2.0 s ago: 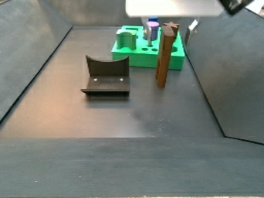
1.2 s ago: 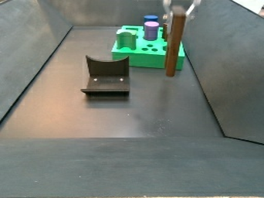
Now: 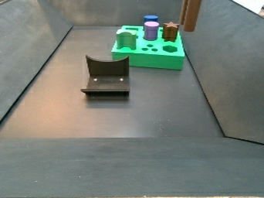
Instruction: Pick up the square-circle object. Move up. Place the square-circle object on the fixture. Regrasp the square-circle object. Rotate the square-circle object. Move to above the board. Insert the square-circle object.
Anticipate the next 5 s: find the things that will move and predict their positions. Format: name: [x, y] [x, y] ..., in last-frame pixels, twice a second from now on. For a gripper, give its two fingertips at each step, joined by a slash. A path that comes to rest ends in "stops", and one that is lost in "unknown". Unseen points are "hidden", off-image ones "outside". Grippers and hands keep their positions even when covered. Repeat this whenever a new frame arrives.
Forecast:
brown square-circle object: [191, 8] hidden hidden hidden hidden hidden hidden [159, 3] [163, 5] [171, 7] [172, 9]

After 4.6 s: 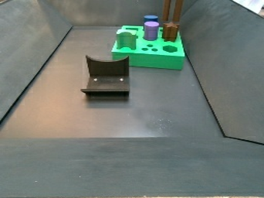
brown square-circle object: [173, 7] [172, 9] [171, 11] stops
gripper: outside outside outside outside/[170, 2] outside/[170, 1] outside/[173, 1] outside/[174, 1] outside/[173, 1] stops

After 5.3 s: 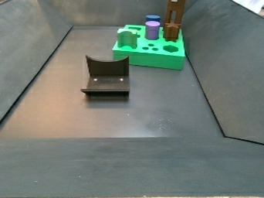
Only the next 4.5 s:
brown square-circle object: [174, 12] [172, 12] [171, 13] [172, 13] [173, 14] [173, 14] [174, 16] [175, 19] stops
green board with pegs: [150, 47] [150, 47] [149, 48] [150, 49] [151, 50] [151, 51] [155, 52] [158, 52] stops
gripper: outside/[173, 1] outside/[169, 2] outside/[166, 2] [170, 0]/[169, 3] [170, 1]/[169, 4] [170, 1]/[170, 4] [170, 5]/[172, 8] [172, 9]/[174, 13] stops

